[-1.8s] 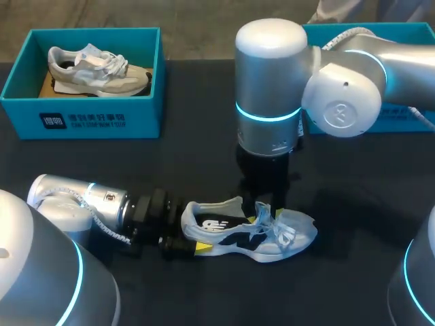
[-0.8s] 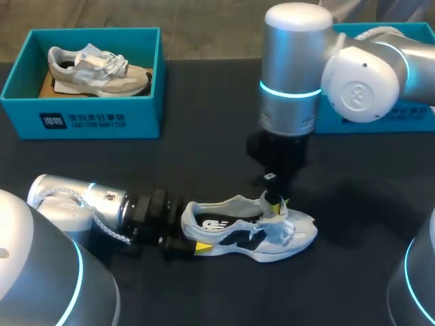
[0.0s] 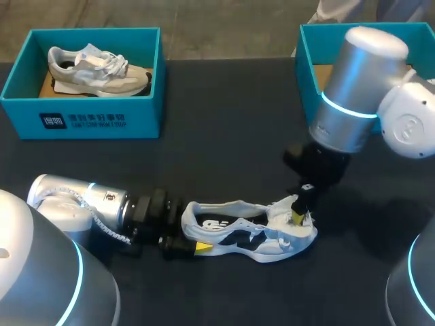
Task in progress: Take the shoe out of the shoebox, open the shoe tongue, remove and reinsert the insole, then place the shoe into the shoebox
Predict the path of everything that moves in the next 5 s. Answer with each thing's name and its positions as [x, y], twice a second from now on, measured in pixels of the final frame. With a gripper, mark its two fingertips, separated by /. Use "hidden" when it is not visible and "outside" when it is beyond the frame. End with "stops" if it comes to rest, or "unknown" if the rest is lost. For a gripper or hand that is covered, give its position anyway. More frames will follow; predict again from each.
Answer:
robot's right gripper: [297, 223]/[298, 222] [294, 223]/[305, 219] [275, 219]/[304, 199] [256, 208]/[266, 188] [246, 200]/[246, 200] [228, 210]/[228, 210] [221, 210]/[221, 210] [219, 215]/[219, 215] [223, 219]/[223, 219] [235, 224]/[235, 224] [246, 224]/[246, 224]

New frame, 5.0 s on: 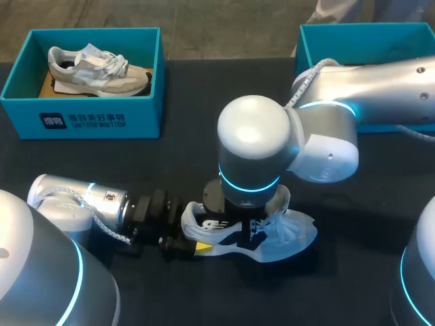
robot's right gripper: [246, 224]/[246, 224] [248, 226]/[249, 217] [249, 230]/[250, 222] [251, 235]/[251, 226] [251, 235]/[251, 233] [251, 240]/[251, 240] [250, 240]/[250, 240] [253, 233]/[253, 233] [251, 225]/[251, 225] [233, 223]/[233, 223] [236, 223]/[236, 223]

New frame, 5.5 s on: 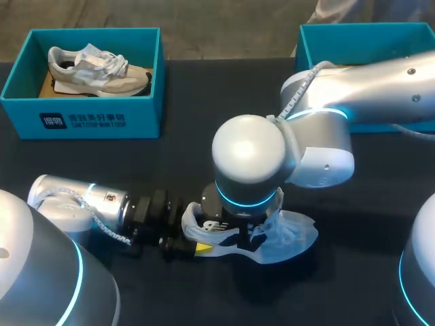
robot's right gripper: [244, 226]/[245, 218] [246, 228]/[246, 220] [245, 234]/[245, 227] [242, 237]/[242, 237] [245, 237]/[245, 237] [249, 230]/[249, 229] [253, 228]/[253, 227] [245, 227]/[245, 213] [240, 221]/[239, 207] [238, 213]/[237, 203] [234, 215]/[233, 206]

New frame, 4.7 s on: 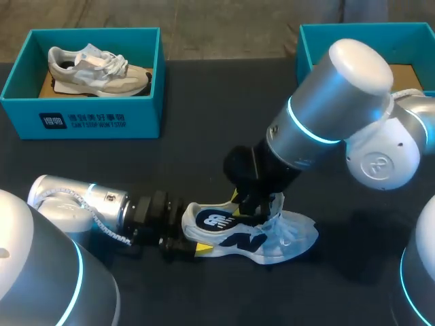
robot's right gripper: [237, 215]/[236, 205] [232, 211]/[232, 210] [234, 204]/[234, 204] [248, 189]/[248, 189] [251, 183]/[249, 177] [239, 195]/[235, 181] [225, 203]/[222, 191] [225, 205]/[222, 194] [226, 207]/[222, 195] [224, 207]/[220, 197] [223, 213]/[220, 206]

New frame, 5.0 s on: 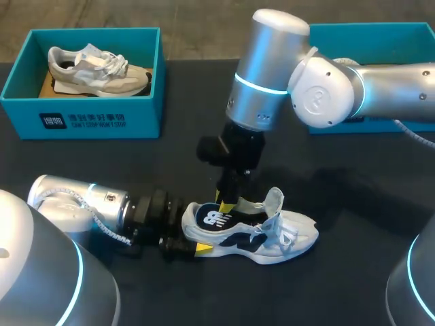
black insole: [250, 228] [248, 227] [245, 226] [239, 224] [239, 224] [239, 224] [239, 224] [239, 224] [234, 219] [224, 209] [220, 203]
robot's right gripper: [223, 213]/[220, 206] [218, 211]/[217, 211] [215, 209]/[215, 209] [209, 211]/[205, 205] [216, 215]/[213, 209] [220, 216]/[218, 212] [221, 219]/[218, 215] [220, 222]/[218, 219] [213, 215]/[213, 214] [206, 195]/[205, 195] [207, 195]/[207, 195]

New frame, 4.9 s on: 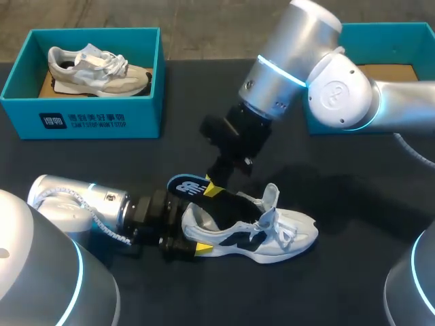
black insole: [222, 205] [210, 196] [212, 171] [222, 155] [220, 130] [233, 114] [236, 113] [251, 107] [265, 101] [281, 101] [292, 109]
robot's right gripper: [207, 196]/[207, 195] [190, 183]/[190, 182] [197, 155]/[197, 155] [211, 139]/[211, 138] [207, 112]/[206, 112] [225, 99]/[224, 98] [227, 84]/[226, 83] [256, 69]/[256, 69] [267, 79]/[267, 78] [274, 69]/[274, 68] [290, 80]/[290, 80]

